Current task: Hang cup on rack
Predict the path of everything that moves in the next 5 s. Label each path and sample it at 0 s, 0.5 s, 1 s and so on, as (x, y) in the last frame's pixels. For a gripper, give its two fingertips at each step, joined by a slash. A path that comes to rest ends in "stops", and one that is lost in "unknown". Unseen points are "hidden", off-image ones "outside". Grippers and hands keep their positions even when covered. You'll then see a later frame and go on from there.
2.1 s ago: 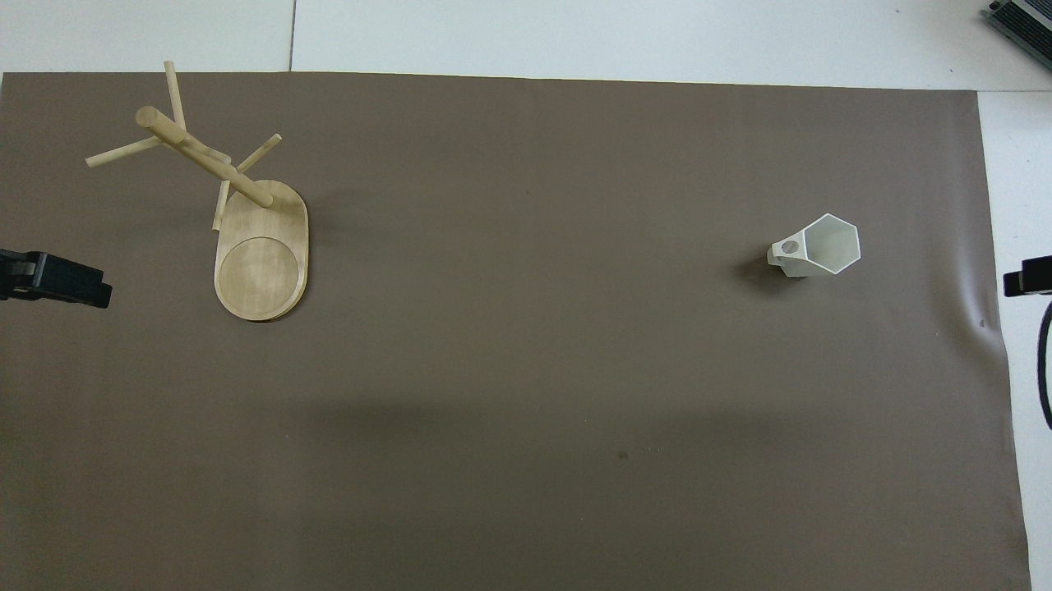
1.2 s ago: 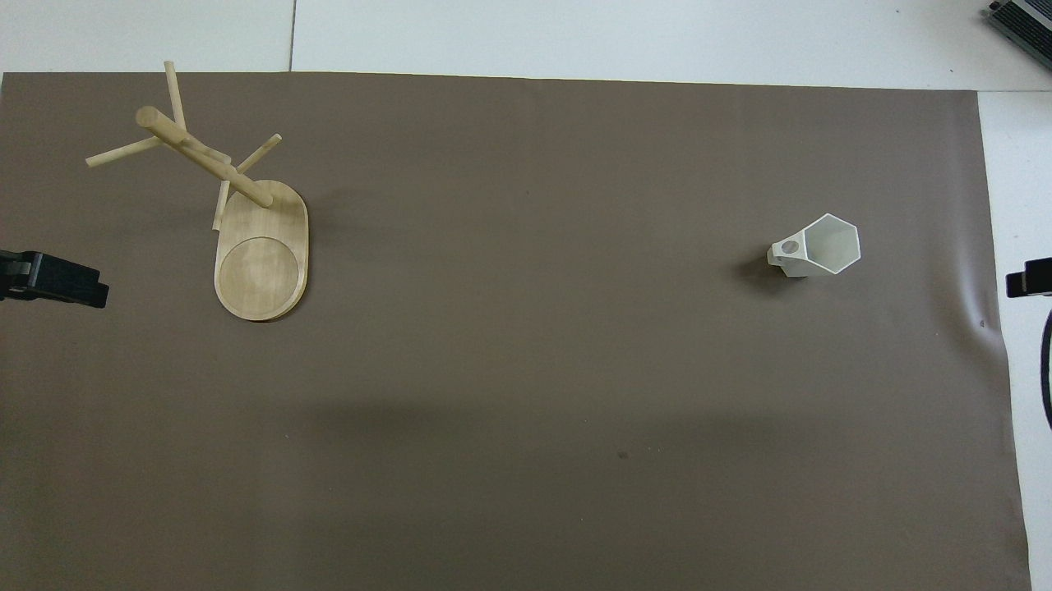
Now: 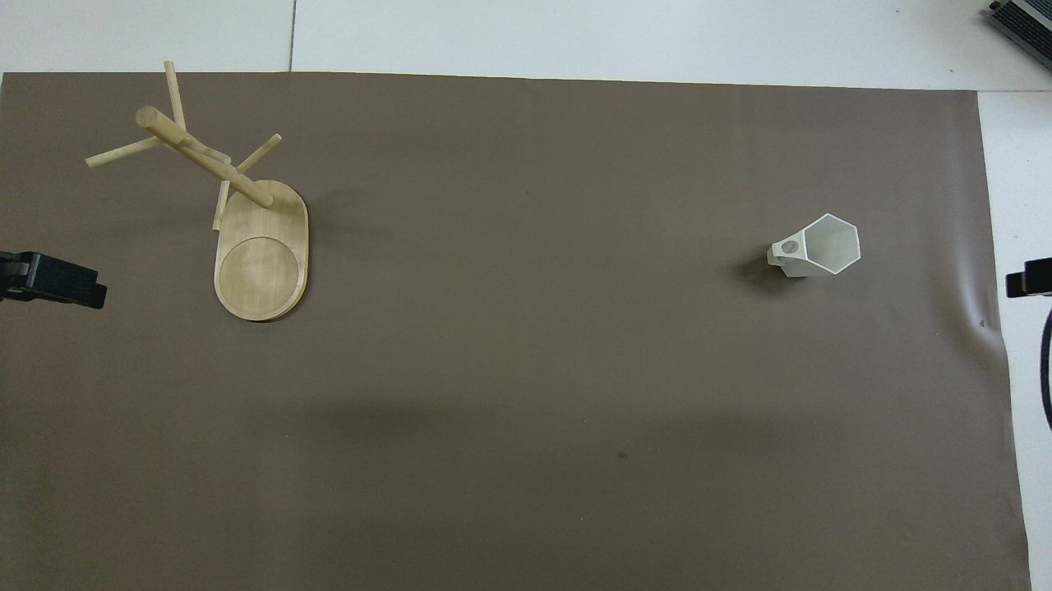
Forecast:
robot's right gripper: outside/(1015, 285) outside/(1016, 285) outside/(1016, 286) outside/(1013, 286) outside/(1007, 273) outside/(972, 246) (990, 218)/(914, 220) (931, 225)/(864, 227) (903, 229)/(840, 231) (890, 243)/(830, 245) (890, 244)/(829, 247)

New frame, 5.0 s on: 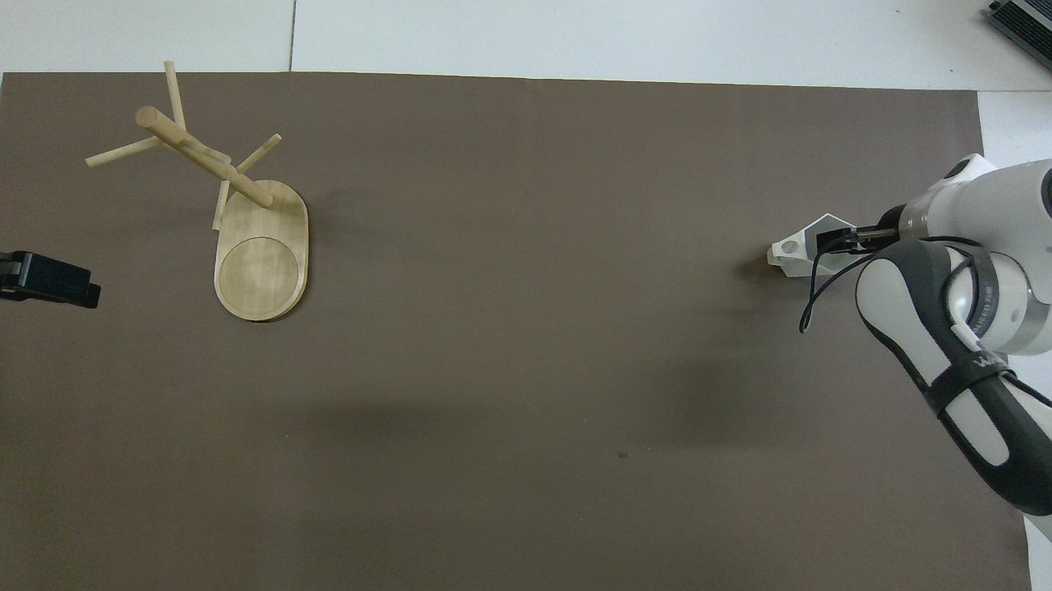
white hexagonal cup: (817, 246) (818, 246) (820, 246) (825, 241) (836, 234) (868, 229) (908, 235) (943, 247) (941, 250) (878, 250) (790, 257)
robot's right gripper: (890, 244)/(829, 247) (872, 245)/(839, 247) (856, 244)/(853, 245) (856, 245)/(853, 245) (873, 233)/(870, 234) (909, 228)/(906, 228) (958, 235)/(954, 235) (992, 246)/(989, 246) (1004, 250)/(1000, 250) (922, 252)/(919, 252) (836, 255)/(833, 255)

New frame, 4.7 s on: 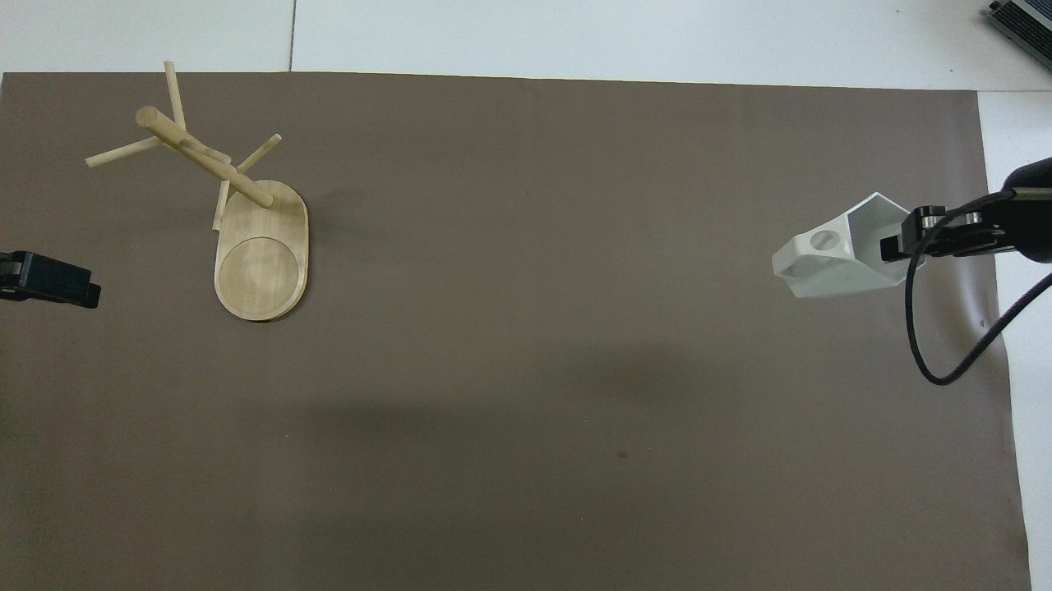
white hexagonal cup: (850, 248) (744, 264) (669, 267) (556, 245) (453, 224) (399, 218) (373, 235) (362, 244) stops
robot's left gripper: (86, 295)/outside (89, 294)/outside (136, 280)/(49, 300) (225, 248)/(157, 307) (260, 183)/(241, 280) (273, 160)/(284, 259) (317, 185)/(320, 277) (332, 218)/(325, 312) stops
robot's right gripper: (890, 251)/(887, 250) (789, 263)/(786, 263) (709, 268)/(706, 268) (603, 256)/(600, 256) (505, 243)/(502, 242) (452, 239)/(449, 237) (430, 256)/(427, 254) (422, 264)/(419, 263) stops

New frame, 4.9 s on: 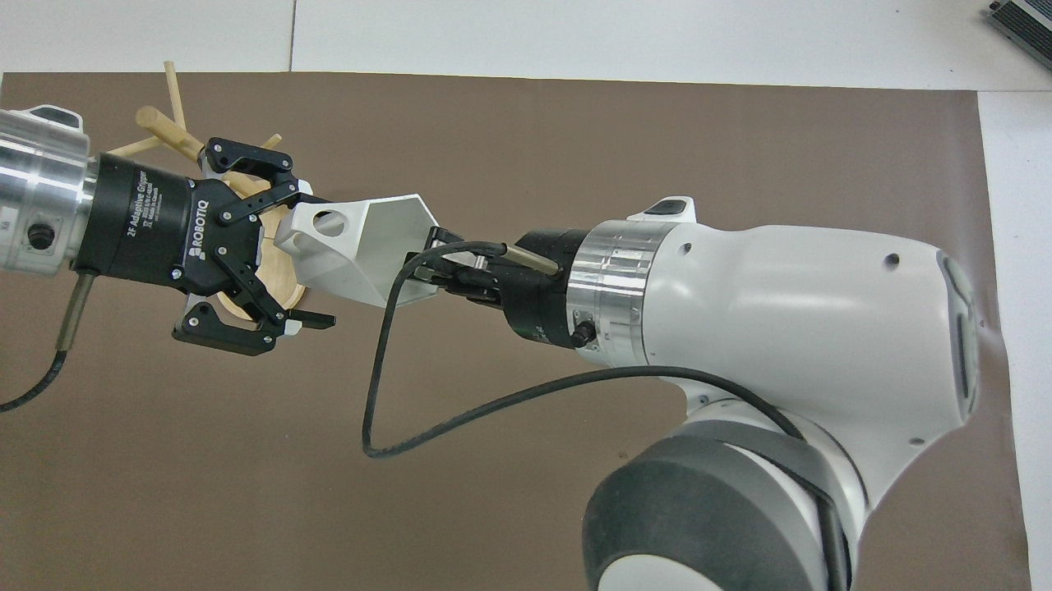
white hexagonal cup: (362, 250) (360, 251) (360, 253) (360, 255) (359, 255) (362, 251) (356, 246) (338, 223) (322, 218) (307, 218) (296, 217)
robot's left gripper: (333, 216)/(326, 316) (331, 215)/(326, 316) (338, 217)/(335, 317) (338, 221)/(337, 314) (339, 226)/(338, 306) (339, 230)/(340, 306) (333, 230)/(336, 304) (304, 218)/(324, 279) (281, 218)/(317, 258) (269, 231)/(310, 262) (262, 233)/(306, 258)
robot's right gripper: (421, 269)/(417, 267) (419, 270)/(416, 268) (420, 270)/(417, 269) (419, 273)/(416, 272) (419, 275)/(415, 273) (443, 279)/(399, 259) (466, 285)/(391, 250) (492, 268)/(418, 236) (605, 210)/(534, 199) (755, 191)/(682, 207) (880, 188)/(803, 211)

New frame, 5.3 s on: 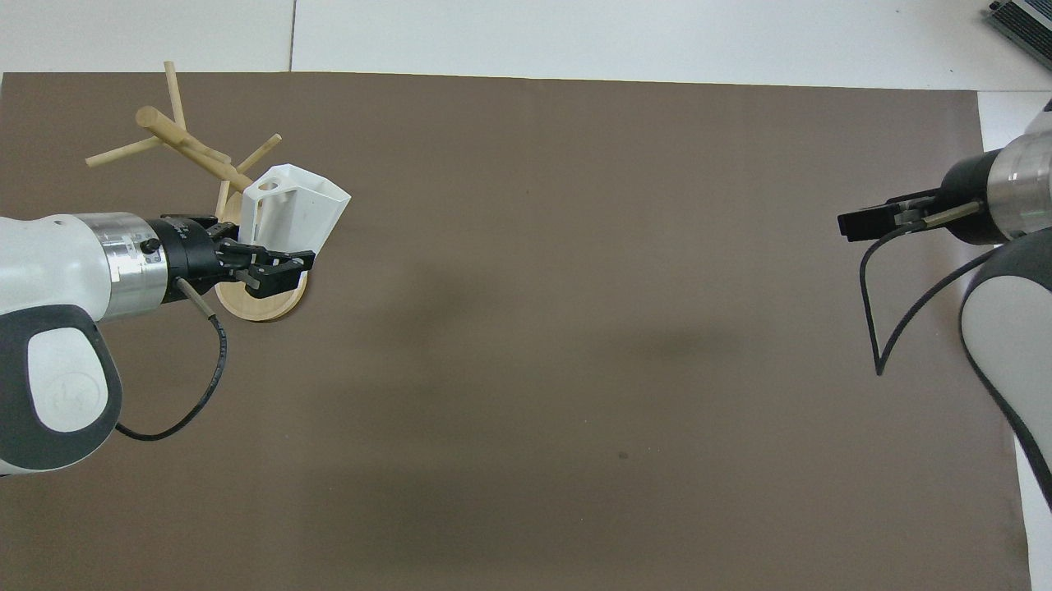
white hexagonal cup: (294, 217) (292, 207) (283, 202) (269, 192) (263, 185) (258, 181) (242, 179) (229, 179) (232, 181) (233, 182) (235, 163)
robot's left gripper: (261, 233)/(305, 257) (261, 223)/(305, 244) (256, 219)/(301, 239) (240, 210)/(285, 229) (235, 207)/(280, 220) (234, 204)/(279, 215) (218, 203)/(263, 210) (210, 204)/(254, 208) (213, 205)/(257, 209) (214, 206)/(258, 211) (208, 212)/(264, 218)
robot's right gripper: (921, 203)/(843, 223) (964, 242)/(886, 255) (975, 272)/(894, 277) (1006, 284)/(919, 286) (1003, 286)/(915, 287) (1009, 287)/(921, 286) (1035, 272)/(946, 268) stops

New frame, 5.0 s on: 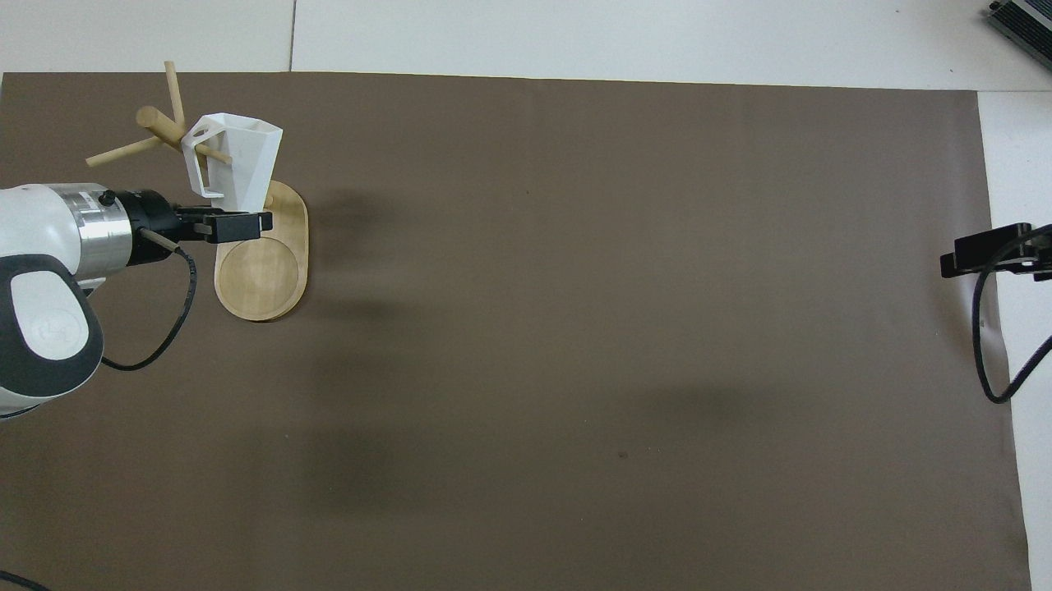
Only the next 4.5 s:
robot's left gripper: (208, 212)/(264, 218) (183, 206)/(240, 230) (179, 214)/(229, 268) (172, 214)/(192, 297) (174, 207)/(161, 294) (180, 221)/(129, 289) (155, 245)/(70, 275) (109, 260)/(13, 258) (95, 262)/outside (105, 274)/(7, 263)

